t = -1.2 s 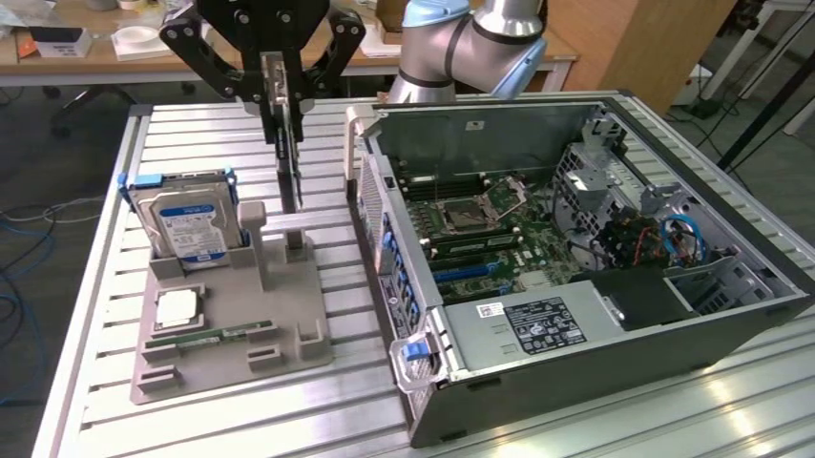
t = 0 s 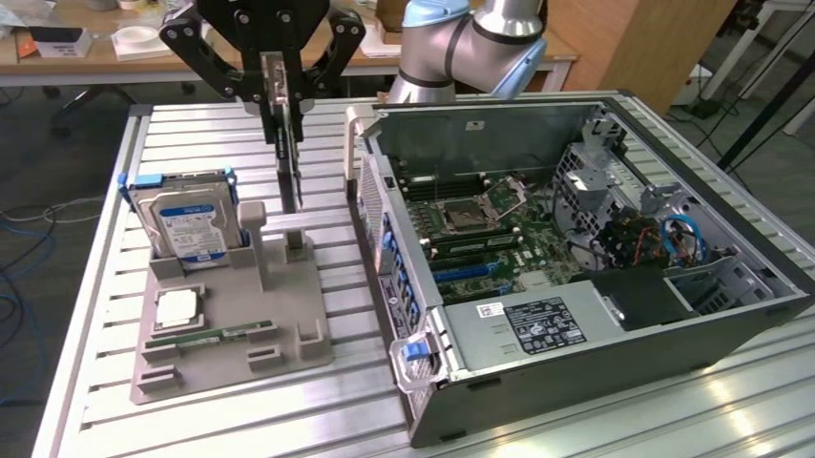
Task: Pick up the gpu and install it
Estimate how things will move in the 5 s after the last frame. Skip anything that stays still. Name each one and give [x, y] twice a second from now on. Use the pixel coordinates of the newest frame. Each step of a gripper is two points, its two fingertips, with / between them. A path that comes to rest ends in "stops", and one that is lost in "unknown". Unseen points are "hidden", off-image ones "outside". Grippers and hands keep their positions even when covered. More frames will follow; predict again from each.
graphics card: [285, 142] [290, 142] [295, 142] [300, 141] [306, 141] [312, 140] [319, 140] [326, 140] [334, 139] [342, 139] [349, 138]
gripper: [294, 139]/[274, 141] [294, 139]/[274, 141] [296, 139]/[276, 140] [305, 138]/[285, 140] [313, 138]/[293, 139] [319, 137]/[299, 139] [325, 137]/[306, 138] [331, 136]/[312, 138] [338, 136]/[319, 137] [346, 135]/[327, 137] [354, 135]/[336, 136]

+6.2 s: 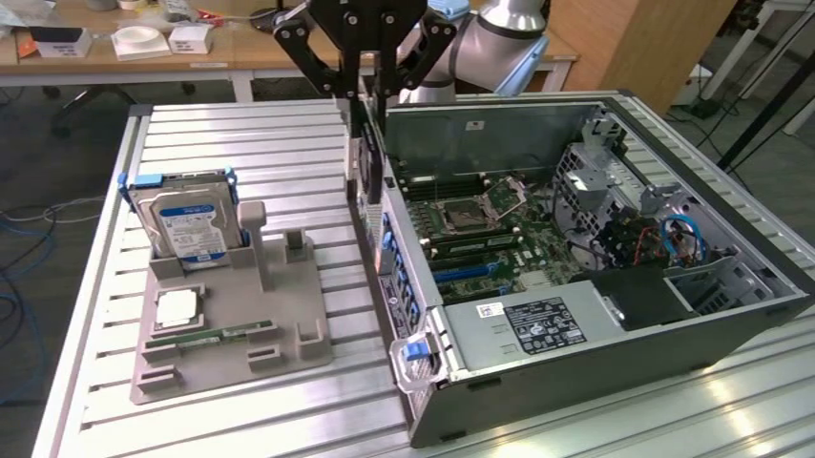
graphics card: [368, 137] [377, 136] [386, 136] [395, 136] [404, 135] [413, 135] [421, 134] [429, 134] [436, 134] [444, 133] [452, 132]
gripper: [374, 134]/[356, 135] [382, 133]/[364, 134] [390, 132]/[373, 134] [399, 132]/[381, 133] [408, 131]/[390, 132] [416, 130]/[399, 132] [424, 130]/[407, 131] [433, 129]/[416, 130] [441, 129]/[424, 130] [449, 128]/[432, 129] [457, 128]/[440, 129]

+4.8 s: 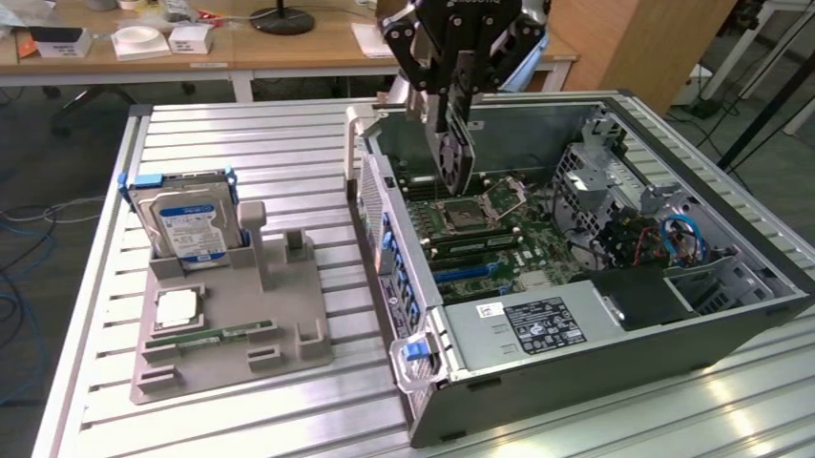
graphics card: [448, 132] [457, 131] [466, 131] [474, 131] [481, 130] [490, 130] [500, 129] [507, 129] [514, 128] [522, 127] [528, 126]
gripper: [453, 128]/[437, 129] [461, 127]/[445, 128] [469, 127]/[453, 128] [477, 126]/[461, 127] [485, 126]/[469, 127] [494, 125]/[478, 126] [503, 124]/[488, 125] [512, 124]/[497, 125] [521, 123]/[506, 124] [529, 123]/[514, 124] [536, 122]/[521, 123]

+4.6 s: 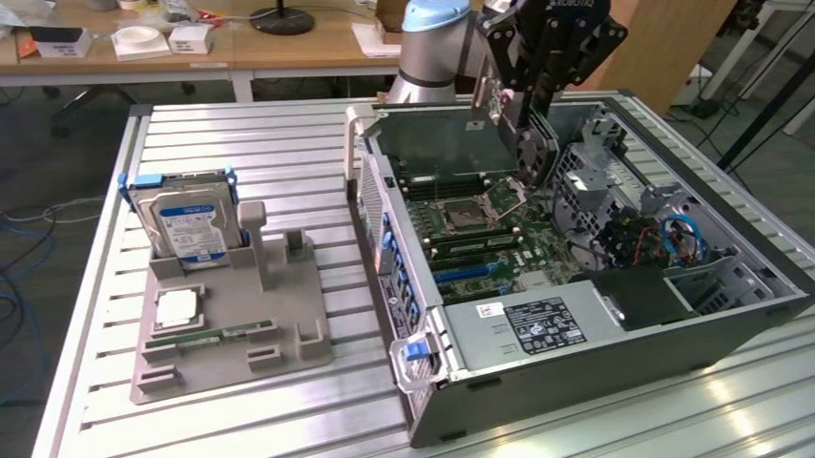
graphics card: [523, 127] [529, 126] [531, 126] [531, 126] [531, 126] [534, 126] [539, 126] [546, 125] [554, 125] stops
gripper: [530, 123]/[515, 124] [537, 122]/[522, 123] [537, 122]/[523, 123] [537, 122]/[523, 123] [537, 122]/[523, 123] [540, 122]/[526, 123] [547, 121]/[532, 122] [554, 121]/[540, 122] [562, 120]/[548, 121] [567, 120]/[553, 121] [569, 120]/[555, 121]

